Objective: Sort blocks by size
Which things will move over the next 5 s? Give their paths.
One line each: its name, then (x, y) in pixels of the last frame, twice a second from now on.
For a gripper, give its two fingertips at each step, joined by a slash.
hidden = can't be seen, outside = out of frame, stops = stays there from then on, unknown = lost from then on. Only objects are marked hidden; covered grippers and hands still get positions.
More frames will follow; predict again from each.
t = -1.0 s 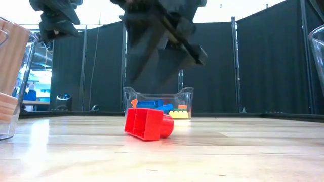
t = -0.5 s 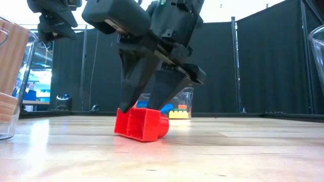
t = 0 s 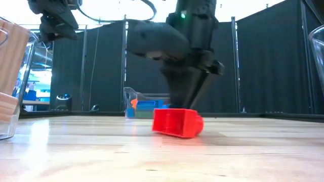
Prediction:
red toy block: (178, 123) (65, 114) (66, 119) (66, 119) (67, 119) (70, 116) (78, 109) (160, 18) hidden hidden hidden
robot's left gripper: (78, 38)/(77, 27) (79, 38)/(79, 27) (80, 38)/(79, 27) (80, 38)/(79, 27) (80, 38)/(79, 28) (70, 29)/(70, 20) (80, 28)/(76, 14) (71, 23)/(62, 8) (69, 31)/(61, 19) (75, 42)/(67, 30) (77, 41)/(71, 29)
robot's right gripper: (178, 120)/(184, 119) (192, 104)/(196, 102) (88, 24)/(97, 36) (58, 93)/(83, 99) (52, 106)/(80, 109) (67, 116)/(84, 116) (78, 109)/(93, 110) (157, 17)/(160, 25) outside outside outside

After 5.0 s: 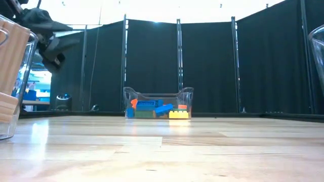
robot's left gripper: (77, 41)/(71, 29) (77, 31)/(69, 18) (76, 25)/(68, 11) (71, 9)/outside (71, 9)/outside (75, 15)/(66, 3) (81, 30)/(73, 20) (81, 44)/(73, 36) (81, 43)/(73, 35) (81, 43)/(73, 35) (80, 41)/(72, 33)
robot's right gripper: outside outside outside outside outside (265, 36)/(254, 45) (255, 41)/(247, 48) stops

